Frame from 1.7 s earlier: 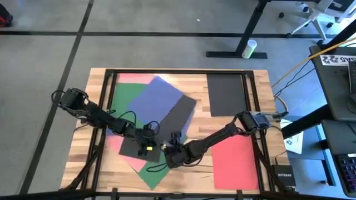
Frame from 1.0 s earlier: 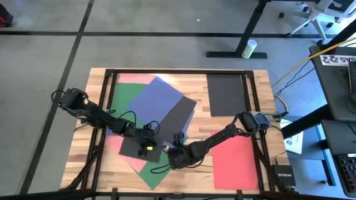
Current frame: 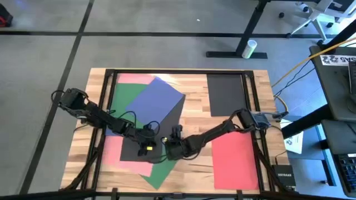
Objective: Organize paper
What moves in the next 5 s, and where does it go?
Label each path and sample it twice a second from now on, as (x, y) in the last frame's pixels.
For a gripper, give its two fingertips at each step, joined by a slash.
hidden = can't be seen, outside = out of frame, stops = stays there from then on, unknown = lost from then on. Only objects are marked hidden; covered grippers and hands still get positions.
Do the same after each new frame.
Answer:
black paper sheet: (164, 113) (164, 112) (164, 112) (170, 114) (176, 113) (183, 114) (193, 115) (204, 113) (210, 110) (214, 107) (218, 107)
right gripper: (171, 135)/(173, 136) (171, 134)/(173, 134) (171, 133)/(173, 133) (175, 134)/(177, 134) (182, 131)/(184, 132) (189, 129)/(191, 129) (203, 128)/(205, 128) (217, 125)/(219, 125) (224, 121)/(226, 122) (227, 118)/(230, 119) (231, 118)/(233, 119)

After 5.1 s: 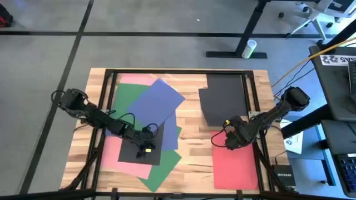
right gripper: (231, 118)/(234, 119) (229, 120)/(231, 120) (226, 121)/(229, 121) (223, 121)/(226, 121) (217, 117)/(220, 117) (212, 114)/(214, 113) (207, 111)/(208, 110) stops

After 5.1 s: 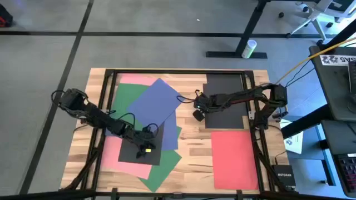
black paper sheet: (227, 95) (227, 95) (227, 95) (227, 95) (227, 95) (227, 95) (225, 95) (223, 96) (220, 96) stops
right gripper: (206, 110)/(207, 108) (206, 114)/(207, 112) (207, 124)/(209, 122) (209, 124)/(210, 122) (209, 123)/(211, 121) (210, 122)/(212, 120) (210, 120)/(212, 118) (210, 117)/(212, 115) (210, 113)/(212, 112) (213, 117)/(214, 115) (215, 121)/(217, 119)

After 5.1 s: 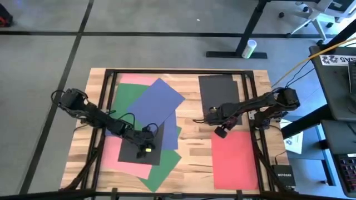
right gripper: (216, 122)/(217, 120) (217, 122)/(219, 121) (217, 121)/(219, 119) (217, 118)/(219, 116) (217, 115)/(219, 114) (218, 115)/(219, 113) (218, 116)/(219, 114) (218, 116)/(220, 114) (218, 116)/(219, 114) (217, 114)/(219, 113) (214, 113)/(216, 111)

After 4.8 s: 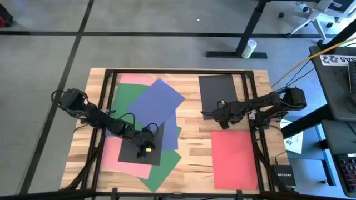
right gripper: (217, 114)/(219, 112) (211, 112)/(212, 110) (206, 104)/(208, 102) (202, 100)/(204, 98) (204, 100)/(206, 98) (205, 100)/(207, 98) (206, 98)/(208, 96) (207, 96)/(209, 94) (208, 93)/(209, 92) (209, 92)/(210, 90) (210, 91)/(212, 89)

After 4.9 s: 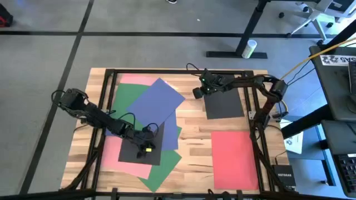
left gripper: (137, 157)/(139, 158) (137, 157)/(139, 158) (137, 157)/(139, 158) (137, 157)/(139, 158) (137, 157)/(139, 158) (137, 157)/(139, 158) (137, 157)/(139, 158) (136, 157)/(139, 158) (135, 156)/(138, 157) (139, 148)/(141, 149) (145, 138)/(148, 138)
right gripper: (209, 91)/(211, 89) (213, 91)/(215, 90) (217, 92)/(218, 90) (218, 93)/(220, 91) (220, 94)/(221, 92) (221, 95)/(222, 93) (222, 95)/(223, 93) (220, 96)/(222, 94) (215, 101)/(217, 99) (206, 108)/(207, 106) (195, 115)/(196, 113)

